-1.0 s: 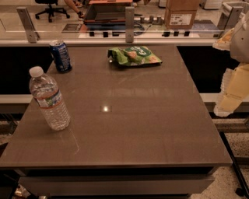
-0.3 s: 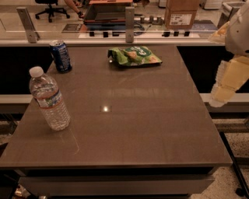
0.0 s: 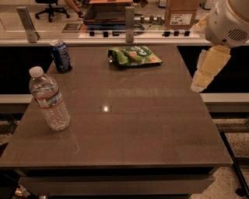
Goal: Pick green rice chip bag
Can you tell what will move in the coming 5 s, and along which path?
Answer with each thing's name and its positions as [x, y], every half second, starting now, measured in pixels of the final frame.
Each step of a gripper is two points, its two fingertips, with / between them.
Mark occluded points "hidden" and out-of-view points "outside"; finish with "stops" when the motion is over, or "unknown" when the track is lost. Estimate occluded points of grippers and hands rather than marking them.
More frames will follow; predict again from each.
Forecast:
green rice chip bag: [134, 56] [134, 56] [134, 56] [134, 56] [134, 56] [134, 56] [134, 56] [134, 55] [133, 55] [133, 54] [132, 50]
robot gripper: [196, 89]/[191, 30] [171, 79]/[168, 25] [155, 73]/[152, 25] [143, 71]/[141, 26] [131, 69]/[130, 28] [130, 67]/[129, 31] [127, 62]/[127, 40] [127, 56]/[126, 48] [126, 54]/[126, 49] [126, 52]/[126, 47] [126, 47]/[126, 43]

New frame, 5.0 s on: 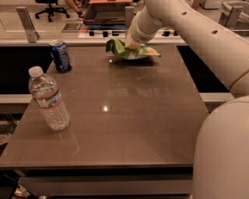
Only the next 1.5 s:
green rice chip bag: [132, 50] [134, 38] [135, 26] [137, 11]
robot gripper: [126, 47]/[126, 43] [128, 36]/[127, 31] [129, 24]/[129, 19] [130, 10]/[129, 5]

